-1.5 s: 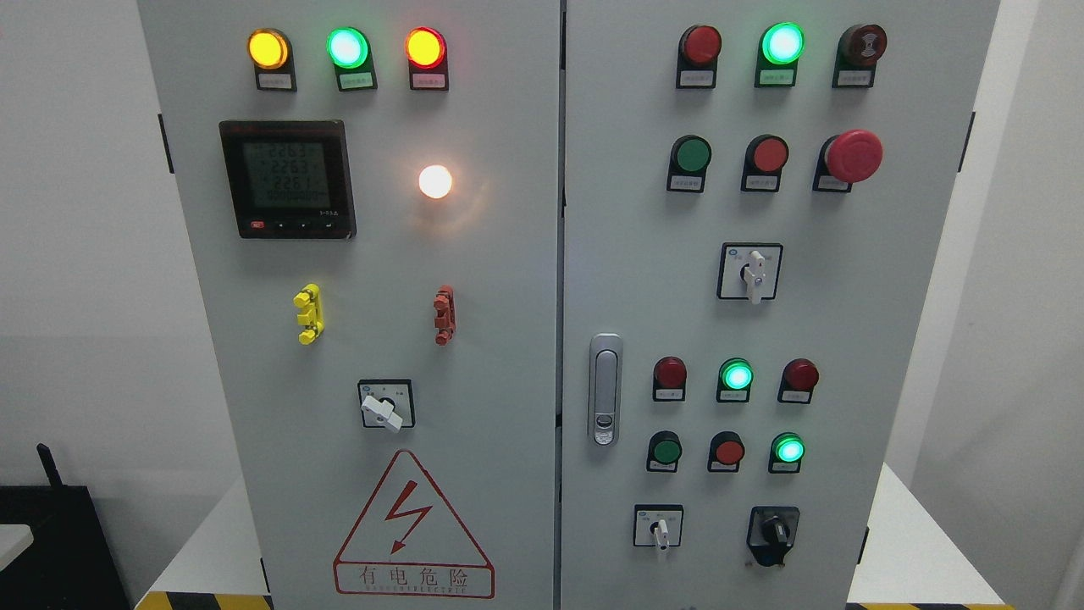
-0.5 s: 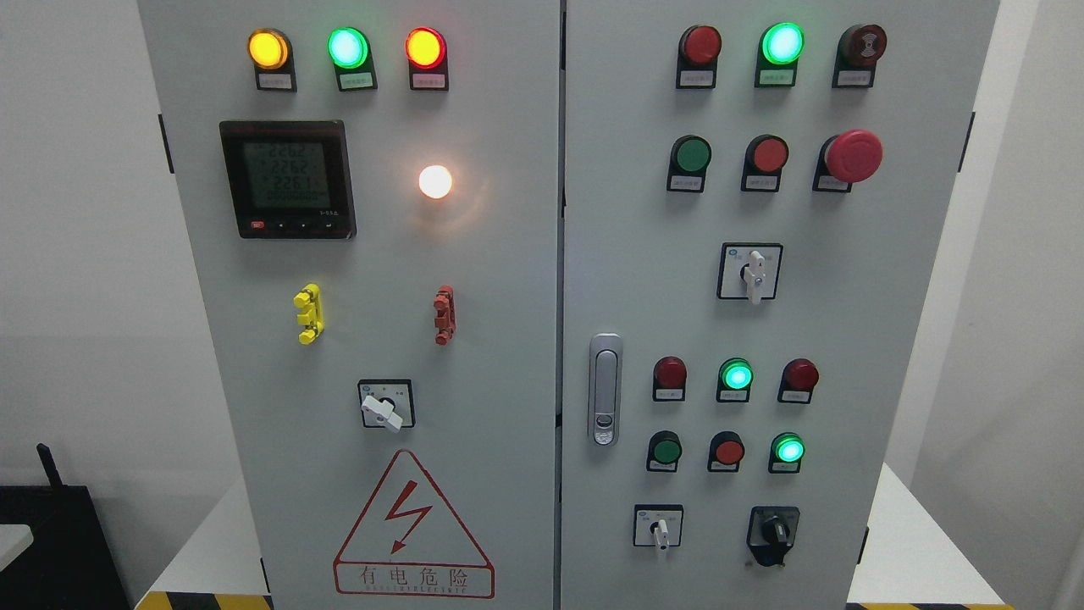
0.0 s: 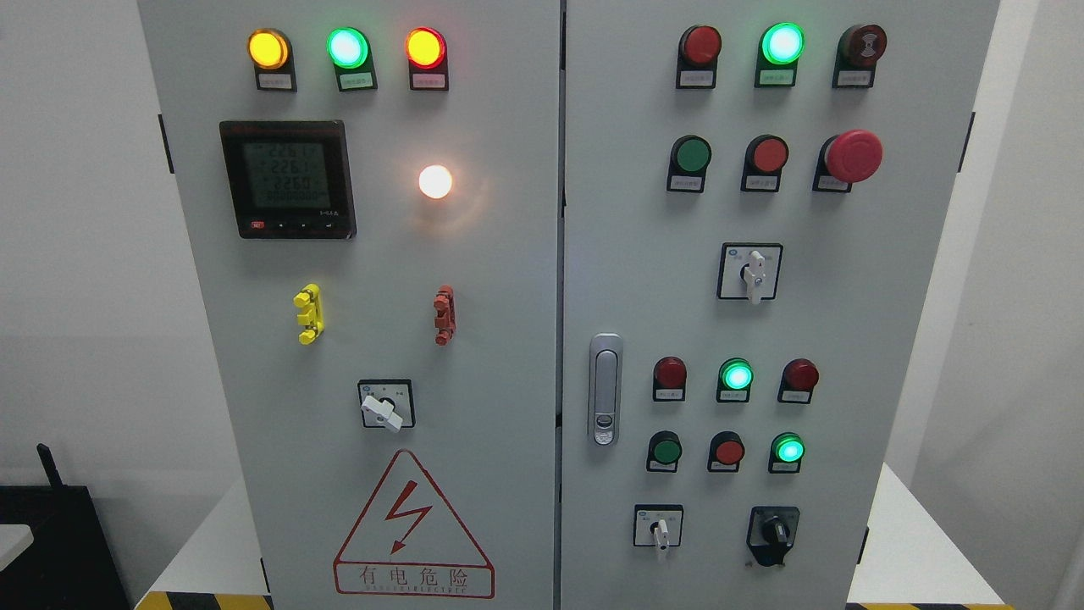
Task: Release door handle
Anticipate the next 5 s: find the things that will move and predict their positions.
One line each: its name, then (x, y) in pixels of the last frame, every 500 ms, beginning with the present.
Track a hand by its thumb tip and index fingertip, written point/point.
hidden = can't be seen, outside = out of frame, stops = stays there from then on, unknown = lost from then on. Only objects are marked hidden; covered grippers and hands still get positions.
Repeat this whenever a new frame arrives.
grey five-fingered robot hand: outside outside (600, 608)/(632, 537) (593, 597)/(624, 520) (581, 575)/(612, 492) (570, 554)/(599, 464) (568, 538)/(599, 443) (569, 528)/(600, 435) stops

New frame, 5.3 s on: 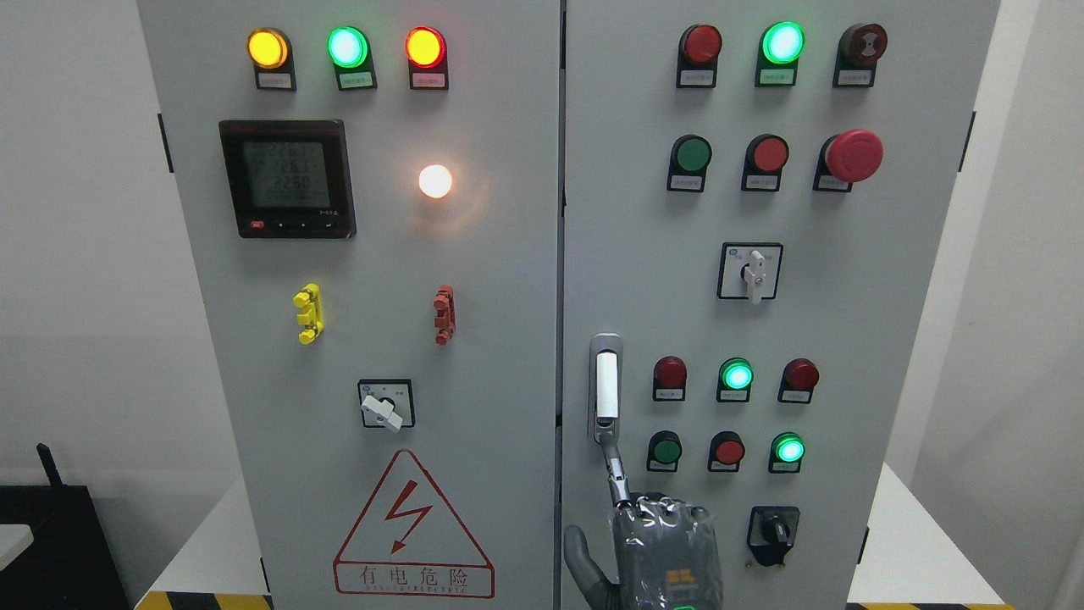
grey five-fingered robot hand: (572, 527)/(605, 434) (578, 532)/(608, 471) (581, 534)/(612, 510) (569, 511)/(615, 529) (561, 481)/(617, 514) (567, 451)/(622, 483) (577, 430)/(631, 462) (585, 420)/(639, 454) (587, 416)/(644, 450) (593, 413)/(649, 452) (599, 412)/(653, 457)

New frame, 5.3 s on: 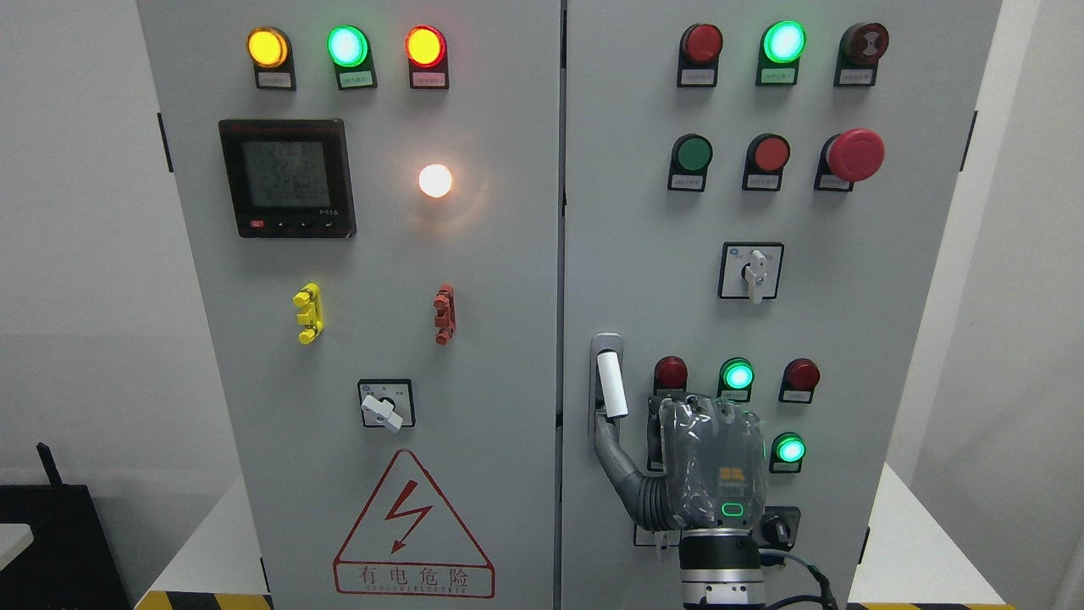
silver door handle lever: (611, 385) (613, 384) (616, 383) (622, 380) (622, 380) (623, 378) (624, 377) (626, 375) (627, 374) stops
grey five-fingered robot hand: (601, 413)/(655, 461) (603, 411)/(657, 460) (606, 407)/(659, 458) (615, 403)/(662, 452) (616, 403)/(664, 452) (621, 400)/(667, 449) (625, 396)/(670, 445) (630, 394)/(673, 443) (634, 393)/(677, 440) (639, 388)/(682, 435) (641, 387)/(685, 432)

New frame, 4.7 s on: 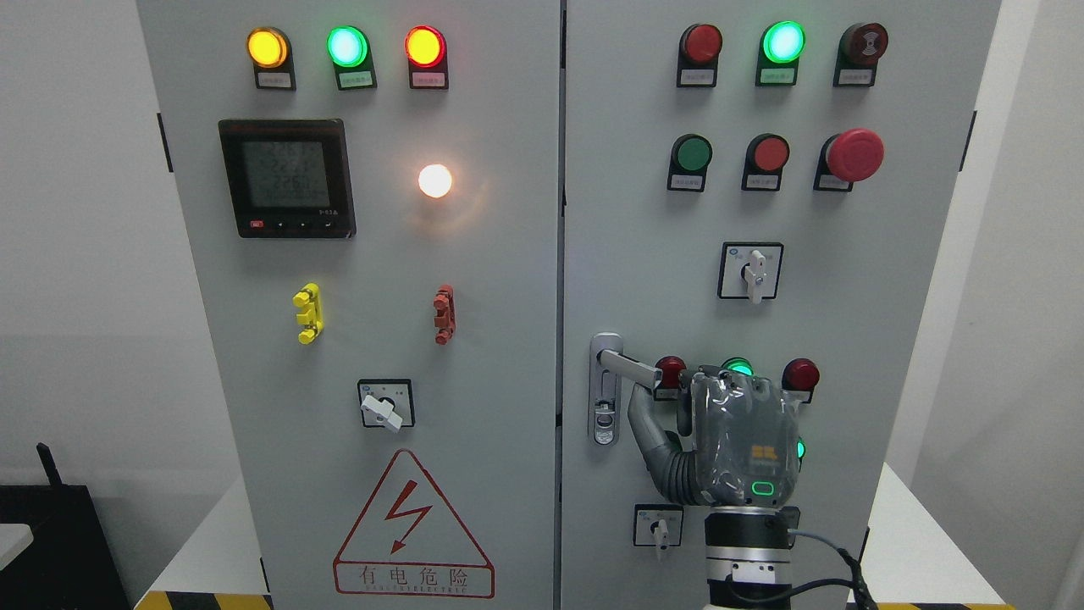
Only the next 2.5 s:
grey five-fingered robot hand: (640, 386)/(684, 432) (642, 388)/(686, 432) (655, 400)/(693, 449) (658, 461)/(683, 466) (671, 482)/(701, 425) (690, 482)/(737, 395)

